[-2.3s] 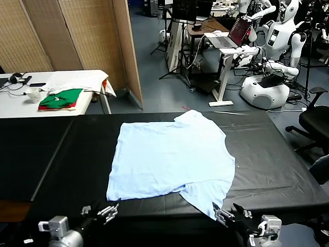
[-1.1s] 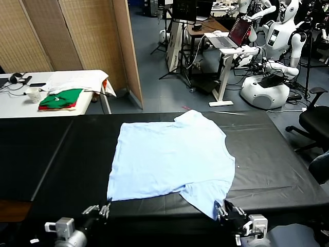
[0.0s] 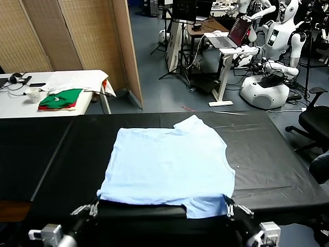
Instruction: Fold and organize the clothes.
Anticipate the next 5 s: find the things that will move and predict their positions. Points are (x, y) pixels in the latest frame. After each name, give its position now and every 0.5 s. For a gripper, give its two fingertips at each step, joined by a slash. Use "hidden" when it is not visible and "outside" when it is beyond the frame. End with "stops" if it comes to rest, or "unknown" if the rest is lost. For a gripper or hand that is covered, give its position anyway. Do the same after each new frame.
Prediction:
light blue T-shirt: (171, 166) (169, 160) (168, 154) (167, 150) (167, 150) (167, 150) (165, 153) (161, 160) (156, 167) (154, 170) (155, 170)
robot's left gripper: (100, 193)/(103, 193) (104, 170)/(106, 170) (106, 162)/(108, 162) (109, 160)/(113, 160) (99, 173)/(118, 172) (101, 178)/(117, 177) (107, 180)/(109, 180) (94, 192)/(96, 192) (81, 199)/(91, 200) (67, 177)/(90, 178) (84, 153)/(103, 150)
robot's right gripper: (225, 185)/(223, 185) (223, 161)/(221, 161) (217, 150)/(216, 150) (220, 153)/(212, 154) (238, 165)/(219, 167) (232, 168)/(224, 169) (230, 175)/(228, 175) (228, 188)/(226, 188) (233, 185)/(219, 187) (233, 150)/(213, 153) (217, 135)/(199, 138)

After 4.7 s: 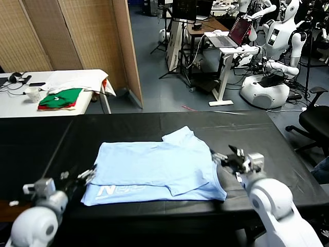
light blue T-shirt: (155, 170) (155, 170) (155, 170) (155, 170) (155, 170) (155, 168) (154, 174) (154, 178) stops
robot's left gripper: (77, 166)/(97, 165) (89, 149)/(107, 148) (97, 145)/(114, 144) (98, 144)/(114, 143) (105, 146)/(107, 146) (102, 142)/(104, 142) (99, 153)/(101, 153) (97, 169)/(99, 170) (93, 175)/(99, 176) (85, 162)/(106, 162) (86, 168)/(105, 168)
robot's right gripper: (227, 140)/(208, 143) (211, 133)/(194, 136) (203, 131)/(188, 134) (200, 132)/(185, 135) (191, 132)/(190, 132) (197, 127)/(196, 127) (208, 147)/(207, 147) (209, 165)/(207, 166) (209, 167)/(200, 171) (224, 150)/(205, 153) (219, 151)/(202, 153)

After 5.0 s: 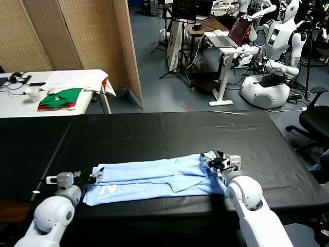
light blue T-shirt: (154, 180) (155, 176) (154, 175) (154, 175) (153, 174) (152, 174) (147, 174) (142, 174) (143, 174) (152, 174) (155, 173)
robot's left gripper: (86, 168)/(105, 168) (98, 165)/(100, 165) (93, 158)/(101, 158) (83, 171)/(102, 168) (84, 175)/(103, 172) (94, 174)/(97, 174) (86, 173)/(89, 173) (72, 168)/(74, 169) (124, 164)/(126, 164) (162, 161)/(164, 161) (174, 162)/(176, 161)
robot's right gripper: (219, 151)/(202, 153) (213, 151)/(211, 151) (218, 152)/(206, 153) (228, 155)/(208, 157) (227, 156)/(208, 157) (225, 155)/(206, 157) (225, 155)/(205, 156) (223, 157)/(204, 158) (236, 165)/(216, 165) (239, 168)/(219, 168) (239, 169)/(218, 168)

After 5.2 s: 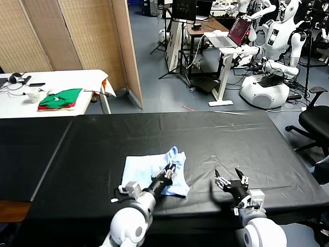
light blue T-shirt: (155, 173) (155, 174) (155, 174) (155, 174) (155, 174) (151, 174) (116, 170) (77, 165) (85, 166) (114, 172) (119, 173)
robot's left gripper: (174, 163)/(176, 163) (168, 164)/(185, 162) (118, 159)/(138, 160) (114, 162)/(132, 160) (120, 171)/(135, 166) (128, 171)/(132, 169) (105, 164)/(108, 164) (48, 143)/(51, 143) (93, 154)/(96, 154) (132, 162)/(139, 163) (117, 155)/(137, 158)
robot's right gripper: (237, 168)/(217, 169) (222, 166)/(202, 168) (199, 163)/(180, 170) (206, 153)/(186, 158) (217, 149)/(196, 152) (217, 150)/(196, 152) (219, 151)/(198, 154) (214, 154)/(194, 156) (215, 159)/(194, 161) (198, 165)/(180, 167) (169, 174)/(151, 176)

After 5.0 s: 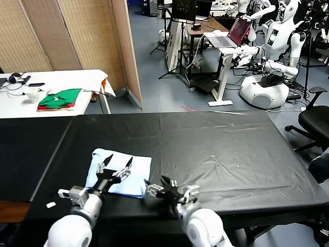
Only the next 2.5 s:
light blue T-shirt: (119, 173) (118, 173) (147, 173) (157, 171) (162, 170) (162, 170)
robot's left gripper: (117, 155)/(137, 158) (105, 155)/(126, 158) (100, 155)/(121, 157) (99, 156)/(120, 157) (98, 160)/(119, 161) (93, 169)/(115, 170)
robot's right gripper: (169, 174)/(151, 176) (151, 179)/(137, 181) (160, 180)/(158, 180) (194, 171)/(189, 172) (211, 162)/(191, 167) (226, 169)/(204, 173)

